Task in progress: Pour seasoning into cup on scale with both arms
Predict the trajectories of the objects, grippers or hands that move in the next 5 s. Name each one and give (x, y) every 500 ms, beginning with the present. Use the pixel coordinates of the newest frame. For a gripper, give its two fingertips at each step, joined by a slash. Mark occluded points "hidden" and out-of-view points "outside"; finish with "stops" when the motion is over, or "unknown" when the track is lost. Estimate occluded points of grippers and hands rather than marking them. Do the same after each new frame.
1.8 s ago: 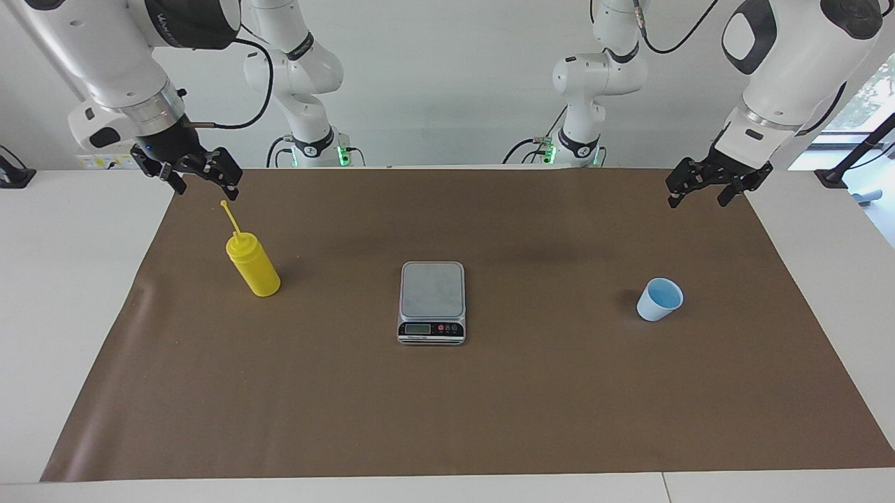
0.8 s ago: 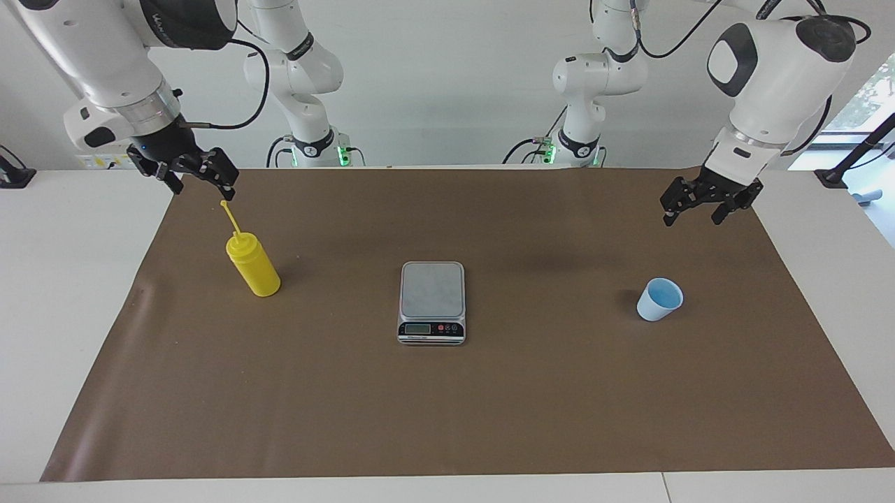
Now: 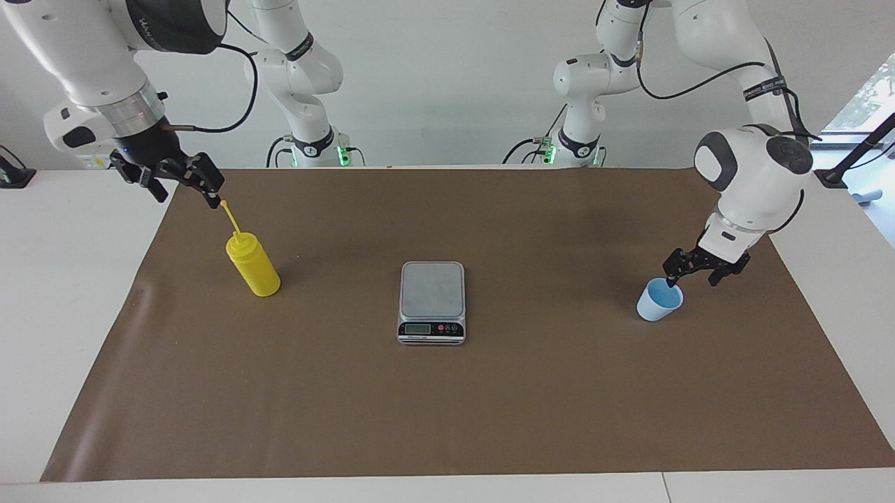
yellow squeeze bottle: (252, 263) (252, 263) (252, 263) (252, 263) (252, 263) (252, 263) (252, 263) (252, 263) (252, 263) (253, 264) (275, 270)
light blue cup: (659, 299) (658, 298) (648, 287) (534, 274) (471, 270) (438, 278) stops
robot's left gripper: (672, 283)/(712, 282) (670, 299)/(685, 298) (663, 286)/(664, 286) (546, 271)/(547, 270) (481, 265)/(482, 265) (445, 276)/(447, 276) (441, 281)/(457, 279) (470, 261)/(511, 254) (566, 268)/(607, 261) (646, 235)/(689, 231) (683, 196)/(728, 194)
robot's right gripper: (165, 198)/(214, 203) (158, 200)/(206, 206) (143, 195)/(188, 202) (137, 226)/(163, 243) (156, 251)/(154, 279) (190, 260)/(185, 292) (224, 247)/(216, 281) (244, 254)/(233, 287) (261, 258)/(251, 290) (266, 264)/(260, 285) (283, 271)/(277, 293)

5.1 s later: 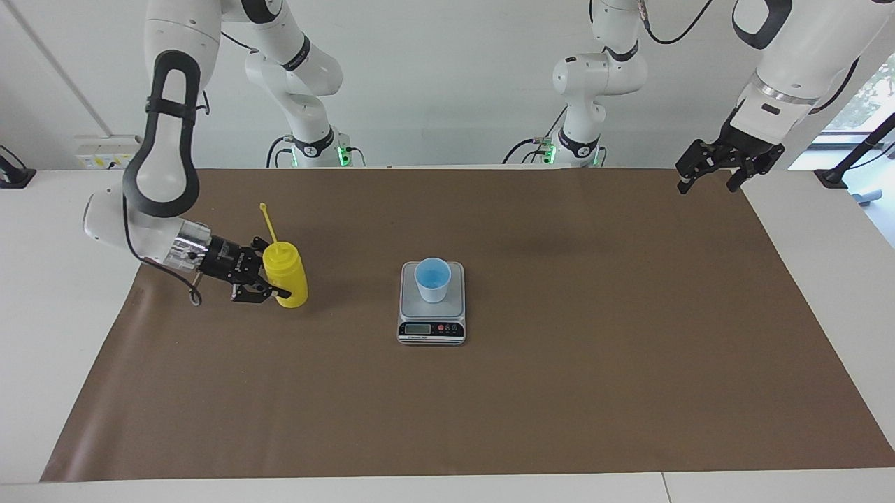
yellow squeeze bottle: (284, 272) (346, 277) (357, 278) (362, 276) (364, 274) (370, 281) (373, 284) (375, 287) (375, 288) (380, 282) (342, 261)
robot's right gripper: (296, 274)/(291, 295) (343, 278)/(341, 298) (346, 280)/(346, 299) (351, 277)/(355, 296) (347, 273)/(354, 292) (354, 282)/(360, 302) (350, 285)/(357, 306) (352, 281)/(363, 302) (354, 284)/(365, 304) (358, 280)/(368, 300) (327, 260)/(333, 281)

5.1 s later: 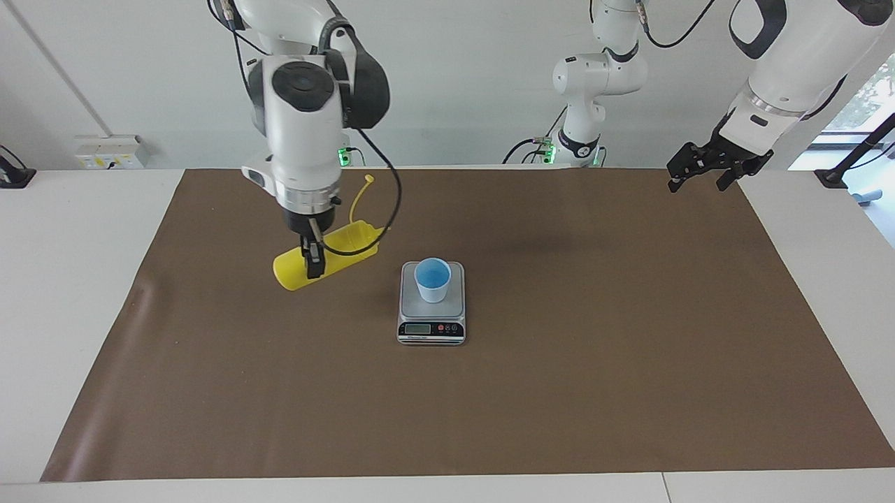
yellow squeeze bottle: (327, 254) (239, 244) (228, 242) (242, 249) (246, 258) (247, 262) stops
robot's right gripper: (309, 252)/(313, 274) (238, 247)/(231, 270) (241, 244)/(231, 265) (256, 254)/(248, 272) (258, 263)/(250, 280) (261, 267)/(253, 284) (258, 260)/(243, 290) (219, 244)/(204, 274) (170, 222)/(154, 254) (176, 202)/(185, 229) (191, 188)/(226, 201)

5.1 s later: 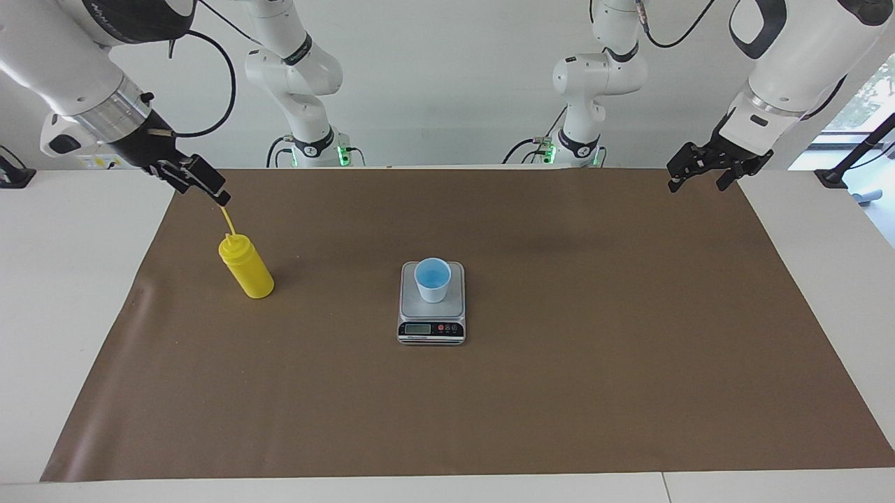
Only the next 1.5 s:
robot's right gripper: (187, 188)/(225, 200) (199, 179)/(248, 188) (195, 173)/(245, 180) (181, 167)/(231, 172)

